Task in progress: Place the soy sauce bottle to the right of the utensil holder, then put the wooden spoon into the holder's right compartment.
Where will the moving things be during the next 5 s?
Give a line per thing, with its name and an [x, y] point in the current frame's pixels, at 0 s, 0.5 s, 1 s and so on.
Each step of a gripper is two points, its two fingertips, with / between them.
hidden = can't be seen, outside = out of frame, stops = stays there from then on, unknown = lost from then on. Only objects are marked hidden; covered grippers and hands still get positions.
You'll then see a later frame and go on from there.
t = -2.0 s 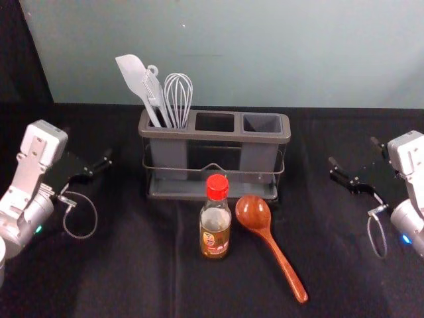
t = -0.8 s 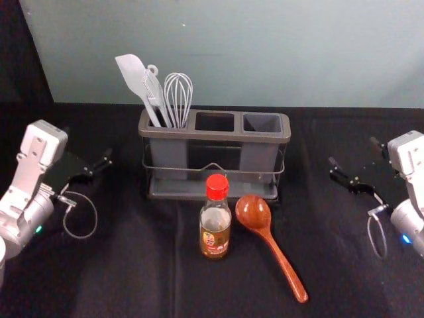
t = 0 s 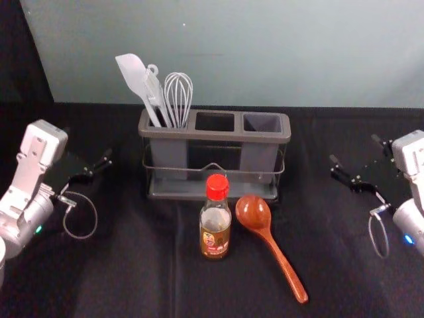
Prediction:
soy sauce bottle with red cap: [215, 219] [215, 219] [215, 219] [215, 219] [215, 219] [215, 219] [215, 219] [215, 219] [215, 219] [216, 218] [226, 212]
robot's right gripper: [333, 160]/[372, 139] [339, 153]/[381, 131] [329, 177]/[367, 151] [291, 215]/[317, 181] [248, 224]/[270, 185] [219, 227]/[238, 185] [207, 213]/[226, 173] [202, 209]/[222, 170] [204, 205]/[220, 174] [209, 197]/[217, 181] [213, 190]/[221, 175]

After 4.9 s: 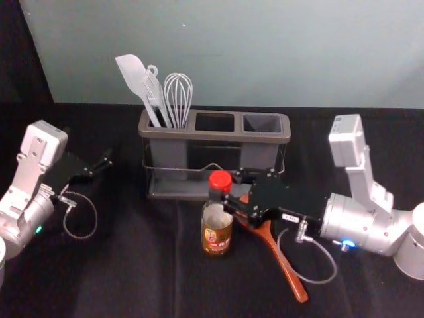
soy sauce bottle with red cap: [218, 215] [258, 201] [298, 186] [330, 174] [327, 163] [314, 151] [310, 150] [310, 154] [309, 156] stops
robot's right gripper: [211, 193]/[219, 178] [236, 171]/[244, 156] [294, 160]/[305, 147] [335, 150]/[347, 139] [329, 136]/[341, 127] [316, 125]/[328, 117] [311, 125]/[322, 116] [311, 129]/[323, 120] [310, 130]/[322, 122] [306, 132]/[325, 118] [301, 137]/[331, 115]

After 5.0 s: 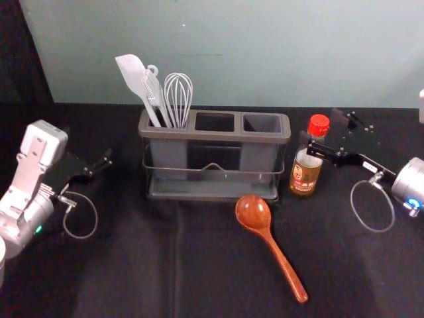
robot's right gripper: [301, 137]/[331, 115] [311, 124]/[344, 99] [302, 129]/[336, 97] [255, 177]/[287, 143] [237, 219]/[271, 193] [239, 225]/[274, 204] [238, 224]/[273, 203] [239, 223]/[272, 203] [238, 223]/[272, 204] [236, 222]/[269, 203] [234, 222]/[267, 204]

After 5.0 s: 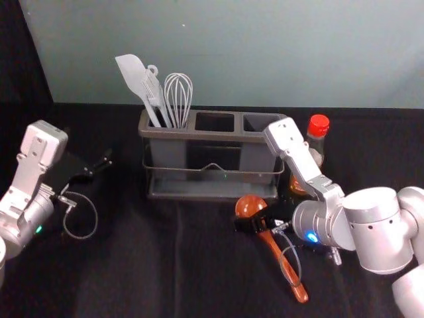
wooden spoon: [268, 239] [268, 239] [268, 239] [268, 239] [267, 227] [269, 191] [281, 125] [279, 69] [269, 46] [258, 47] [251, 55]
robot's right gripper: [234, 222]/[267, 204] [233, 222]/[266, 204] [234, 222]/[265, 204] [236, 221]/[264, 205] [235, 210]/[263, 193] [230, 173]/[260, 151] [250, 104]/[285, 78] [247, 40]/[286, 16] [238, 22]/outside [225, 25]/[260, 2] [217, 33]/[251, 10]

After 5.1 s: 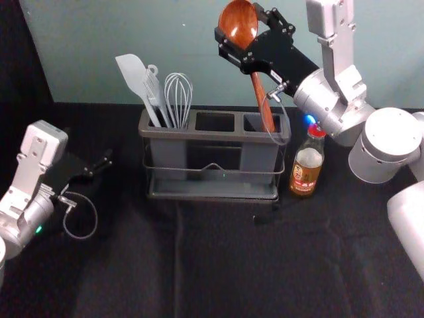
wooden spoon: [249, 56] [257, 70] [262, 83] [265, 106] [263, 123] [260, 128] [256, 126] [253, 123] stops
robot's right gripper: [218, 35]/[251, 12] [228, 47]/[262, 24] [238, 62]/[271, 38] [247, 86]/[277, 64] [246, 106]/[275, 84] [243, 111]/[272, 90] [243, 112]/[272, 91] [241, 115]/[275, 90] [244, 109]/[280, 84] [281, 99]/[325, 77] [324, 124]/[376, 108]

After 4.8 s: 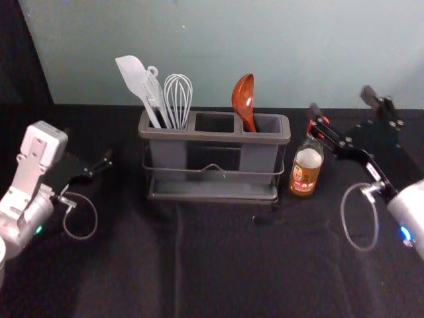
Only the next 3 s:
robot's right gripper: [313, 111]/[363, 93] [325, 147]/[373, 134] [310, 171]/[355, 160] [306, 179]/[350, 168] [305, 185]/[348, 173] stops

